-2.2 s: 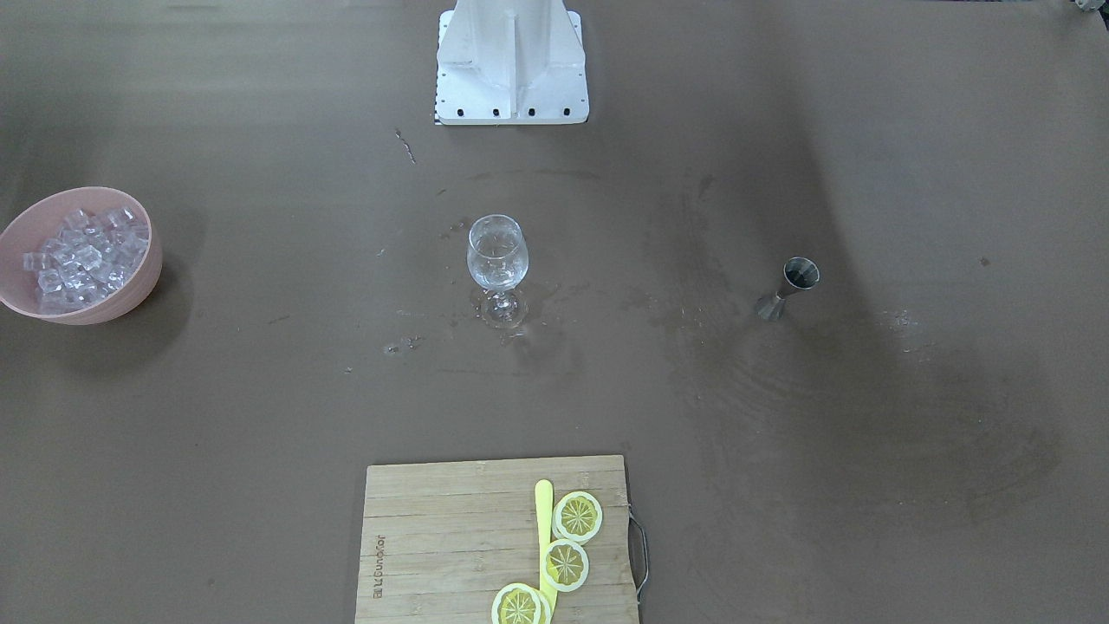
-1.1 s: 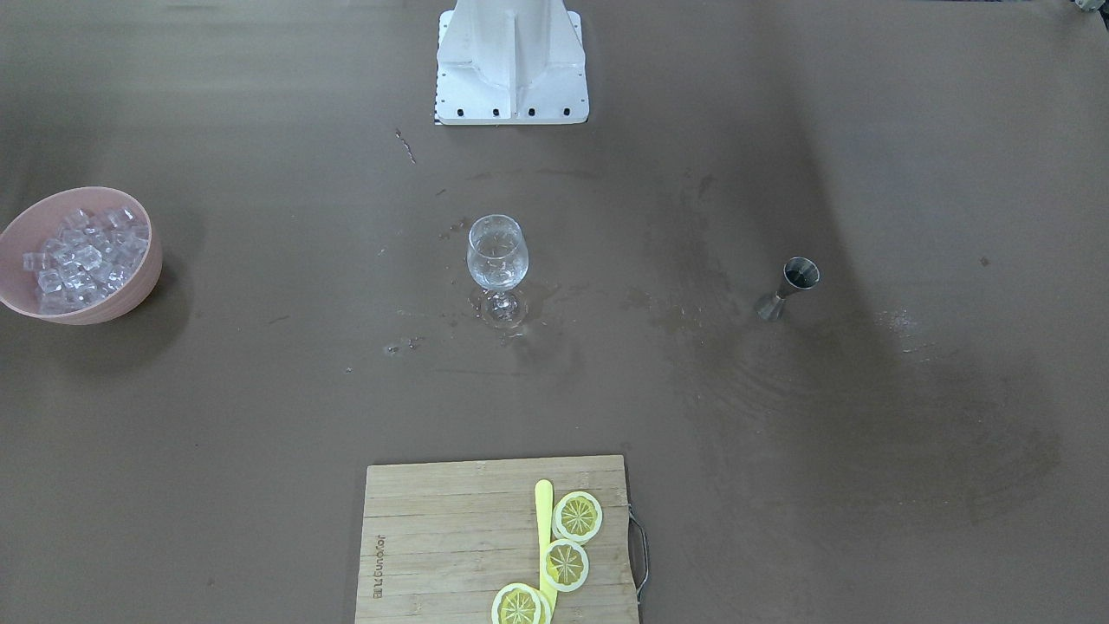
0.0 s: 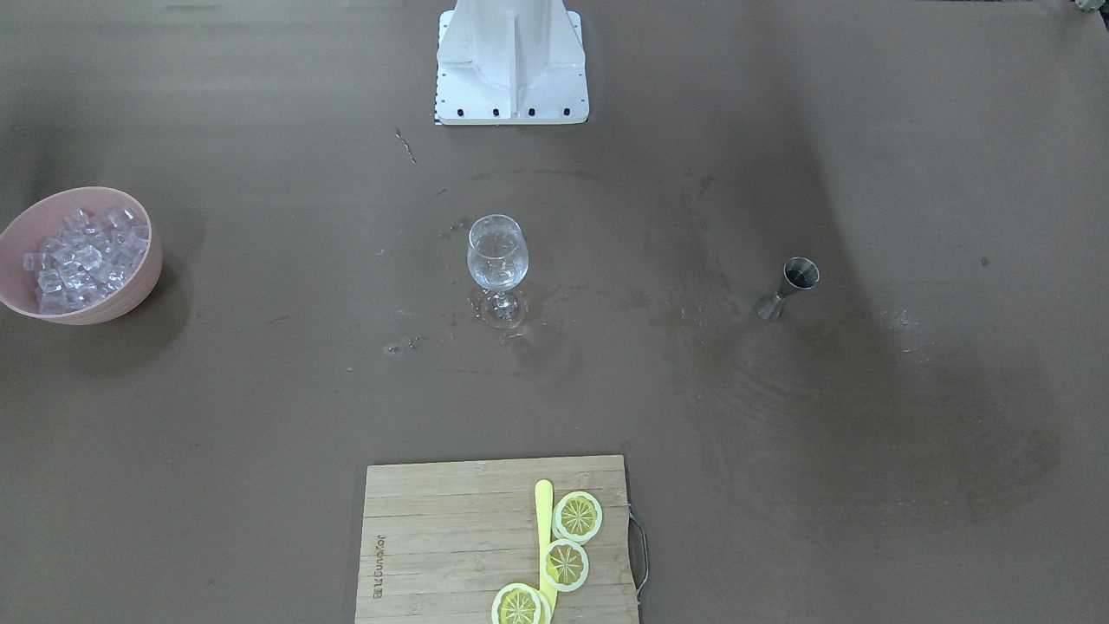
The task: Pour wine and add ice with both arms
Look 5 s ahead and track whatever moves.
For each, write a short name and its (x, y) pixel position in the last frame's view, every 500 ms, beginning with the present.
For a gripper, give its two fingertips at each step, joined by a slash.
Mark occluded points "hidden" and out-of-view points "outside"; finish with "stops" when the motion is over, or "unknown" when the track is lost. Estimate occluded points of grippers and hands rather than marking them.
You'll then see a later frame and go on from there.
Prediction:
robot's left gripper: outside outside outside outside outside outside outside/(1051, 248) (961, 257)/(889, 227) (922, 227)/(851, 205) (890, 214)/(823, 199) (850, 232)/(785, 223)

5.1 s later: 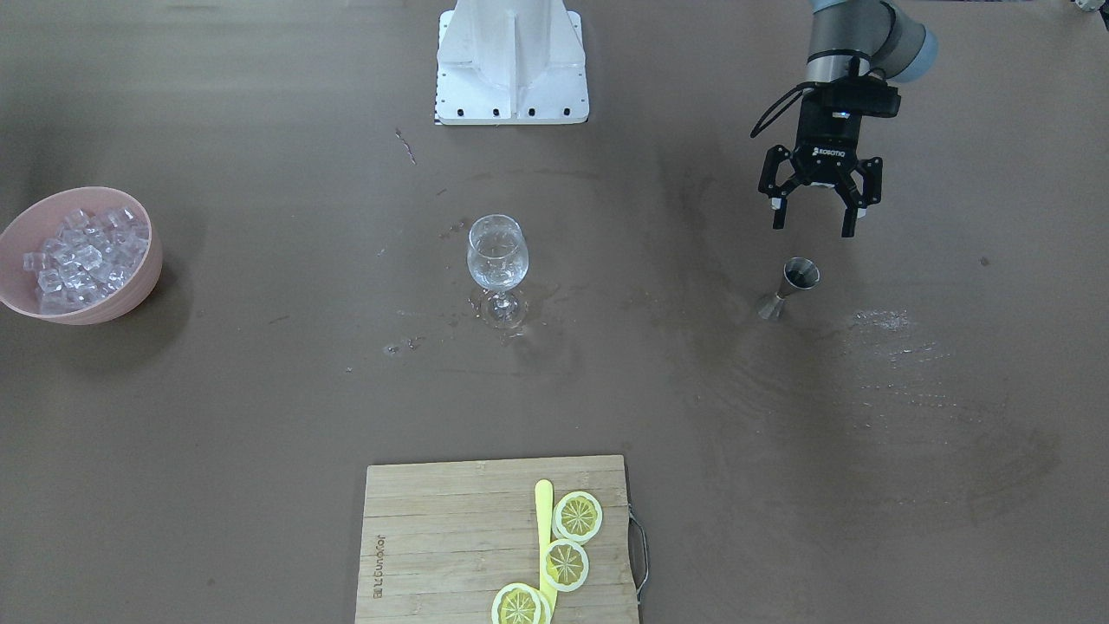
robot's left gripper: (847, 237)/(782, 229) (824, 264)/(760, 258) (820, 271)/(757, 266) (811, 280)/(750, 275) (812, 289)/(751, 284) (820, 296)/(759, 291) (826, 303)/(765, 299) (817, 312)/(758, 308) (802, 319)/(771, 316) (796, 318)/(781, 317) (786, 316)/(773, 314)

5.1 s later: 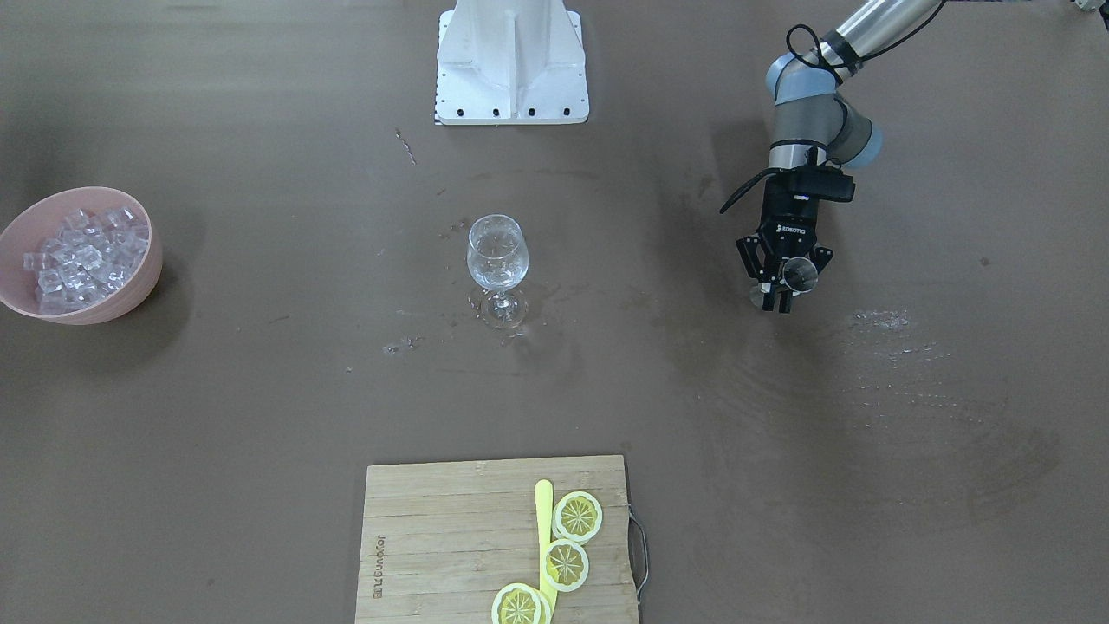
steel jigger: (783, 284) (725, 265) (667, 245) (609, 226) (599, 222) (589, 219) (580, 216) (571, 214) (568, 220) (561, 221) (555, 220)
robot's left gripper: (782, 315)/(770, 313) (751, 298)/(737, 295) (670, 285)/(656, 279) (598, 263)/(586, 255) (584, 256)/(574, 247) (582, 270)/(574, 260) (569, 254)/(562, 244) (564, 248)/(557, 237) (564, 254)/(557, 244) (554, 255)/(546, 244) (554, 255)/(547, 245)

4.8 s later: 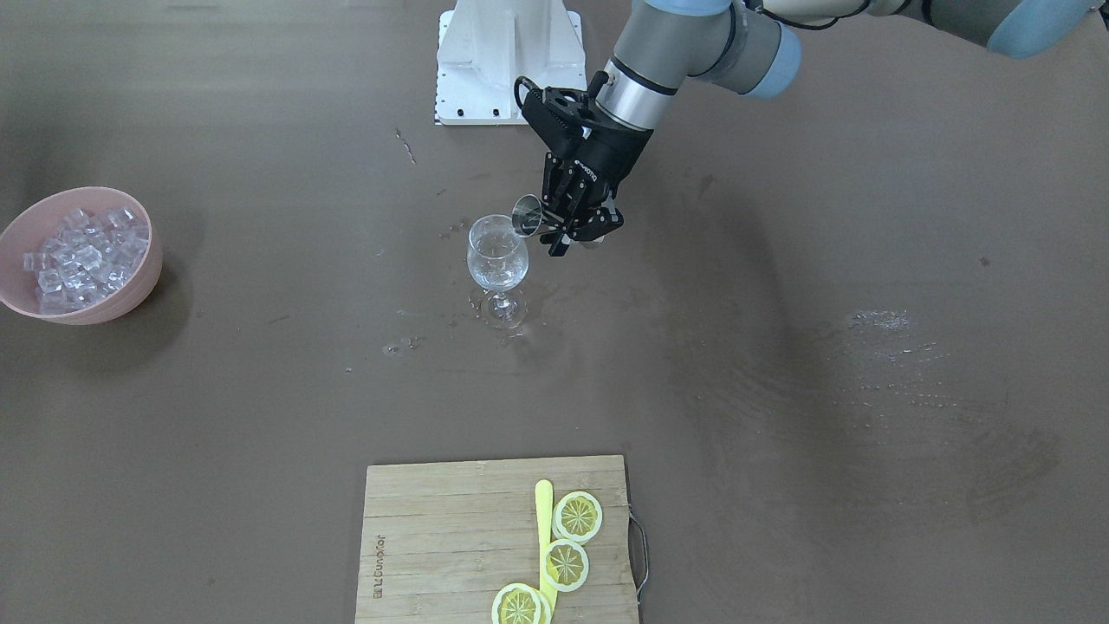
steel jigger: (556, 222) (553, 218) (549, 214) (546, 206) (543, 197) (545, 194) stops
robot's left gripper: (553, 256)/(546, 246) (555, 250)/(548, 240) (553, 250)/(545, 240) (549, 245)/(542, 236) (548, 233)/(541, 225) (550, 227)/(543, 219) (556, 228)/(549, 221) (558, 227)/(552, 220) (555, 226)/(549, 219) (562, 230)/(556, 223) (569, 228)/(563, 222)

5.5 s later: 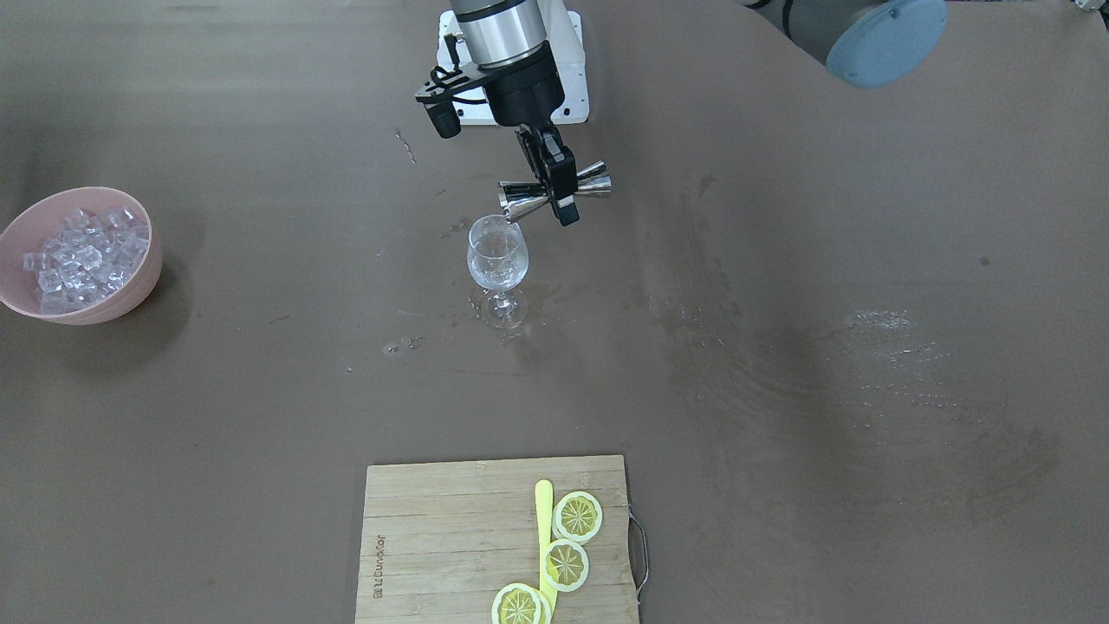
steel jigger: (554, 191) (561, 188) (568, 185) (575, 182) (669, 199) (762, 216) (823, 236) (876, 258) (884, 293) (855, 306) (840, 313)
robot's left gripper: (571, 224)/(566, 218) (566, 223)/(561, 216) (559, 210)/(554, 204) (584, 221)/(577, 213) (667, 242)/(657, 233) (755, 255)/(741, 246) (806, 268)/(792, 258) (860, 298)/(845, 289) (881, 331)/(865, 324) (835, 340)/(821, 334) (835, 345)/(822, 340)

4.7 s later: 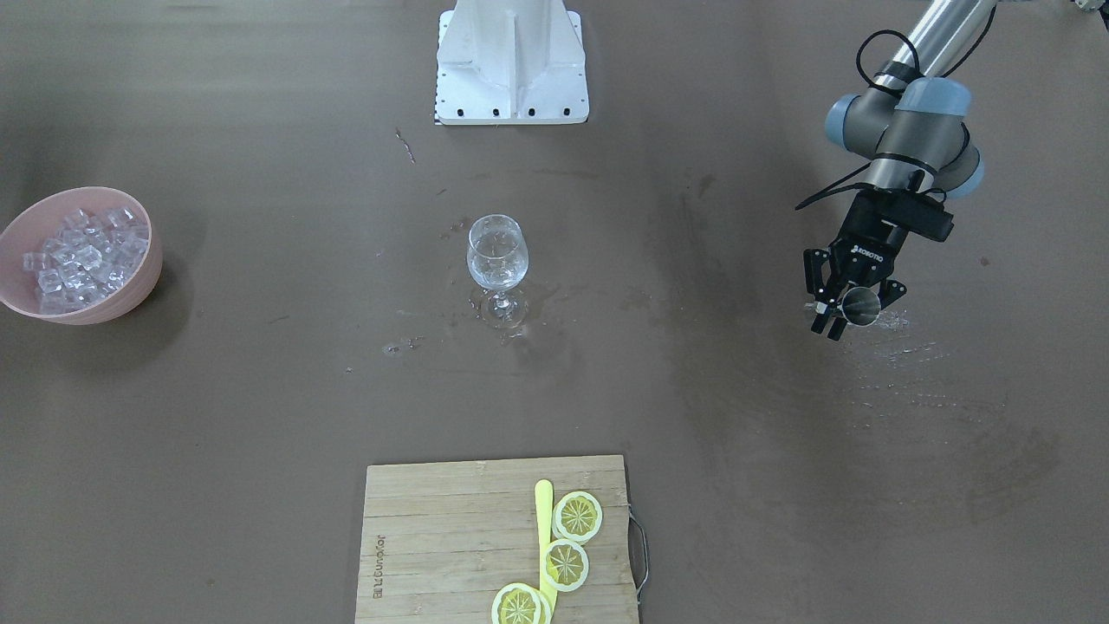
steel jigger: (844, 309) (838, 315) (832, 321) (827, 328) stops
robot's left gripper: (832, 341)/(818, 335) (833, 346)/(820, 341) (825, 347)/(812, 342) (830, 348)/(807, 340) (841, 346)/(794, 330) (850, 341)/(791, 319) (861, 329)/(803, 306) (869, 301)/(814, 275) (858, 283)/(808, 252) (929, 304)/(874, 273) (1051, 330)/(979, 300)

